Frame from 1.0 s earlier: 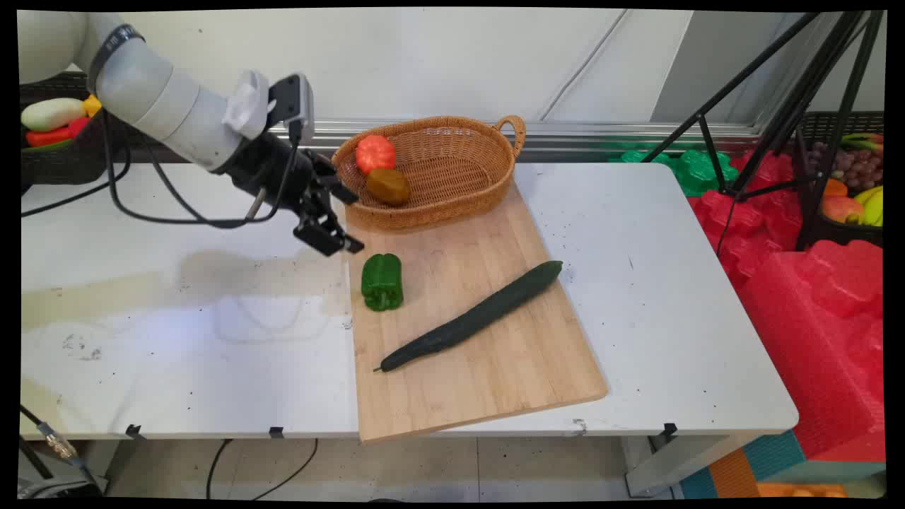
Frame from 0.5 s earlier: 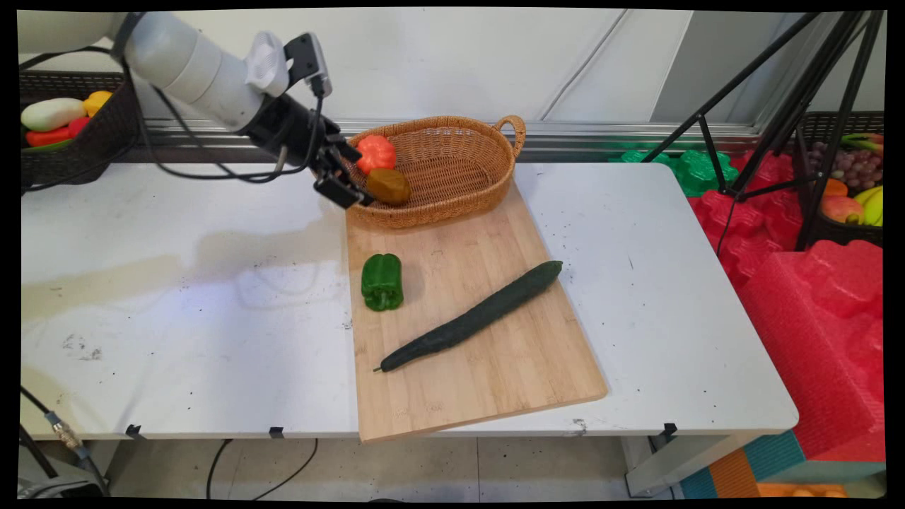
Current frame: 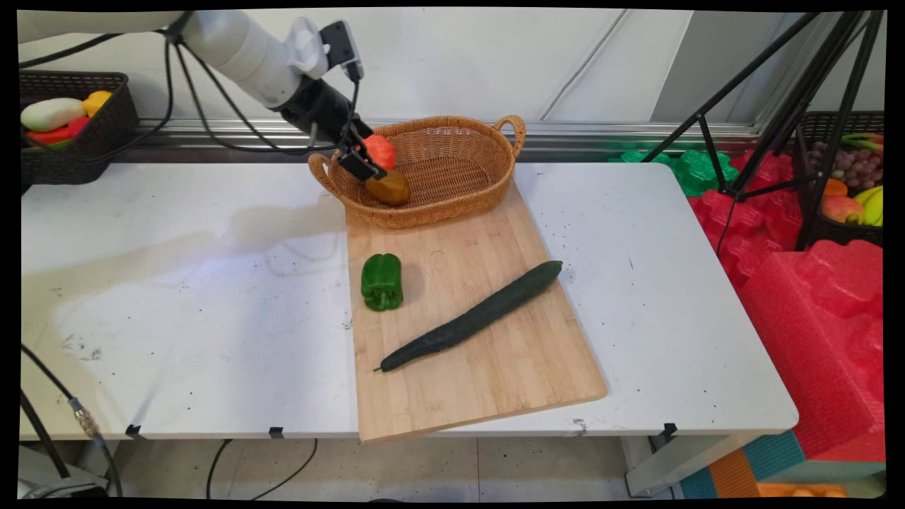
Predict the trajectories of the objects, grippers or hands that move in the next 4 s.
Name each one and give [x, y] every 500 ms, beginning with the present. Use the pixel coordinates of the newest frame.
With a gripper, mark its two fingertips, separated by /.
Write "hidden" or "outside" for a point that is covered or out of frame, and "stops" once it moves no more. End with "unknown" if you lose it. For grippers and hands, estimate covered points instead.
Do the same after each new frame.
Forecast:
brown kiwi: [387, 187] [387, 187] [387, 187] [388, 187] [392, 167] [417, 161] [445, 190] [458, 224] [465, 245]
robot gripper: [382, 177]/[373, 139] [393, 188]/[386, 150] [392, 204]/[386, 168] [391, 204]/[388, 173] [397, 182]/[393, 154] [427, 177]/[418, 147] [456, 207]/[448, 175] [469, 240]/[461, 209] [475, 261]/[468, 231]

